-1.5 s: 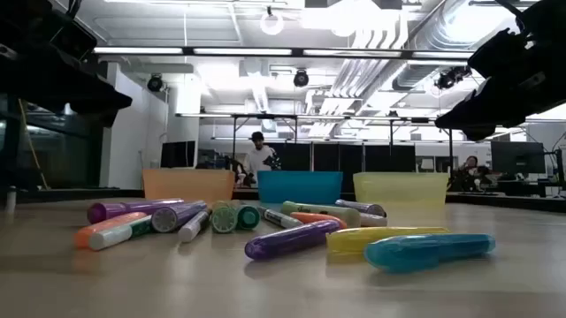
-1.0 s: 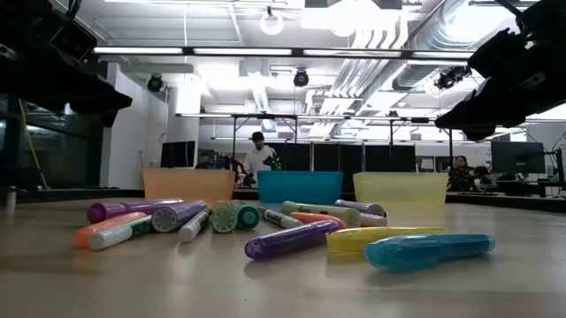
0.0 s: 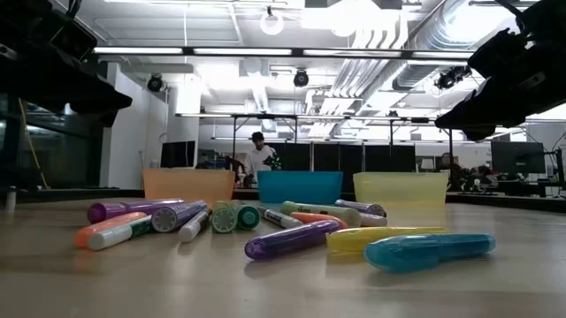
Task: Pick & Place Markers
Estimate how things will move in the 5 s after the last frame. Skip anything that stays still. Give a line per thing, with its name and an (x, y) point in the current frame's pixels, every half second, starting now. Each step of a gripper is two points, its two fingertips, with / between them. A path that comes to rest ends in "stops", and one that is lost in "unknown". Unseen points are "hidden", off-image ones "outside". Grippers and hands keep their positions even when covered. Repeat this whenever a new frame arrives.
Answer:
robot's right gripper: (436, 124)/(436, 124) (436, 124)/(436, 124) (435, 122)/(435, 122) (411, 79)/(411, 79) (377, 31)/(377, 31) outside (432, 31)/(432, 31) (564, 102)/(495, 125) (523, 195)/(453, 199) (498, 235)/(430, 232) (502, 297)/(438, 281)

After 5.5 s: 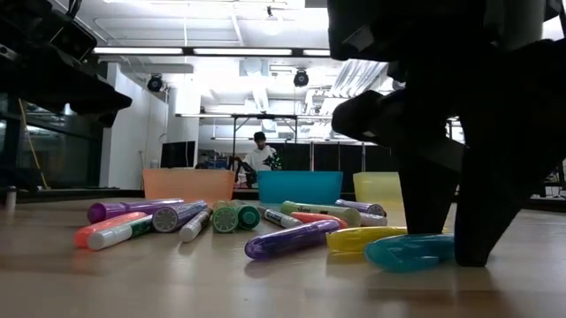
blue highlighter: (429, 251) (423, 246) (367, 151) (312, 55) (278, 88) (294, 125) (302, 155) (302, 175) hidden hidden hidden
robot's right gripper: (467, 316)/(434, 300) (473, 316)/(456, 309) (459, 273)/(451, 271) (326, 45)/(324, 50) (279, 96)/(279, 97) (296, 130)/(296, 129) (304, 158)/(304, 158) (301, 179)/(300, 178) (297, 174)/(297, 173) (305, 131)/(310, 130) (340, 119)/(341, 120)

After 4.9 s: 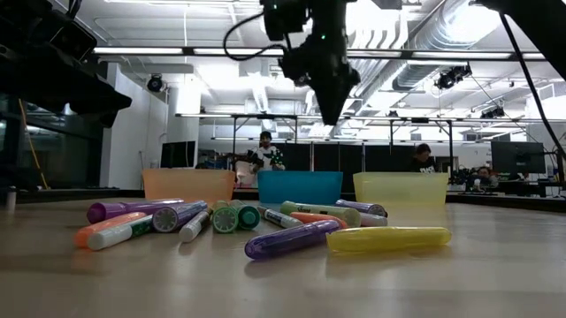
yellow highlighter: (388, 239) (388, 239) (388, 239) (388, 239) (388, 239) (388, 239) (358, 181) (327, 123) (296, 65) (278, 99) (298, 123)
robot's right gripper: (333, 123)/(336, 123) (358, 97)/(350, 102) (392, 152)/(371, 158) (446, 206)/(412, 206) (421, 223)/(390, 219) (420, 272)/(390, 263) (410, 280)/(404, 277) (384, 161)/(379, 162) (301, 70)/(299, 71) (283, 102)/(283, 101) (302, 129)/(302, 128)

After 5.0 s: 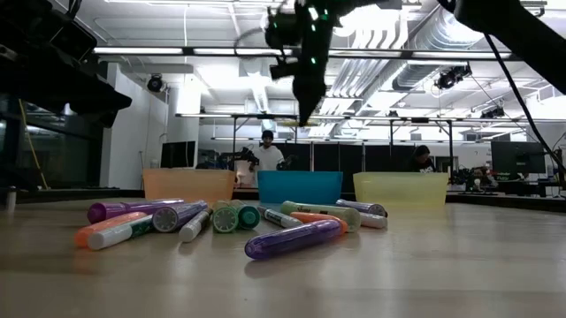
yellow highlighter: (298, 123) (311, 165) hidden hidden hidden hidden hidden hidden hidden hidden hidden
robot's right gripper: (302, 129)/(302, 128) (311, 175)/(311, 173) (311, 180)/(311, 178) (313, 149)/(316, 147) (309, 144)/(316, 145) (304, 139)/(312, 139) (311, 141)/(329, 140) (328, 162)/(347, 160) (337, 208)/(358, 205) (344, 217)/(365, 213) (345, 216)/(364, 213)

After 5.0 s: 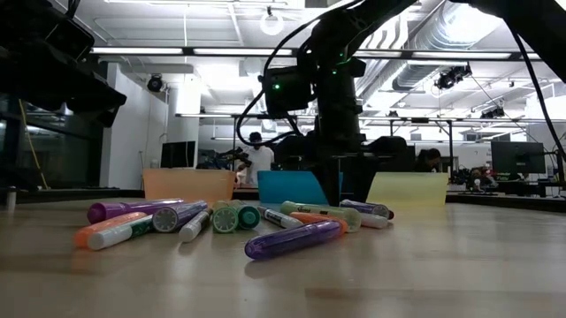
marker with dark red cap: (365, 211) (379, 211) (382, 210) (377, 210) (383, 192) (389, 167) (388, 148) (390, 149) (397, 158) (402, 167) (406, 180)
robot's right gripper: (345, 216)/(364, 213) (348, 216)/(361, 214) (352, 215)/(356, 214) (354, 215)/(356, 214) (353, 196)/(354, 196) (359, 167)/(360, 167) (357, 146)/(357, 146) (366, 146)/(366, 146) (376, 167)/(376, 167) (377, 173)/(377, 173) (382, 176)/(381, 176)

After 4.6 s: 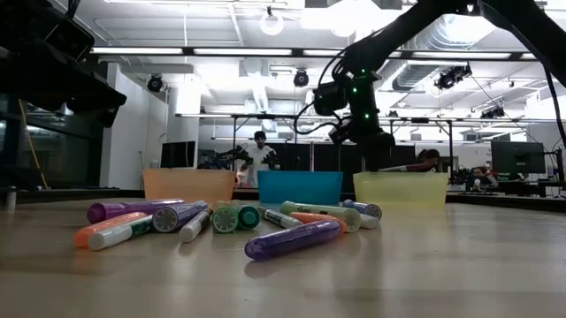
marker with dark red cap: (402, 168) (406, 183) (410, 198) stops
robot's right gripper: (378, 174)/(378, 174) (384, 176)/(383, 175) (380, 173)/(379, 171) (356, 148)/(360, 147) (331, 138)/(337, 139) (331, 122)/(340, 124) (345, 116)/(355, 118) (357, 160)/(373, 159) (351, 186)/(376, 183) (356, 225)/(383, 222) (369, 236)/(387, 234)

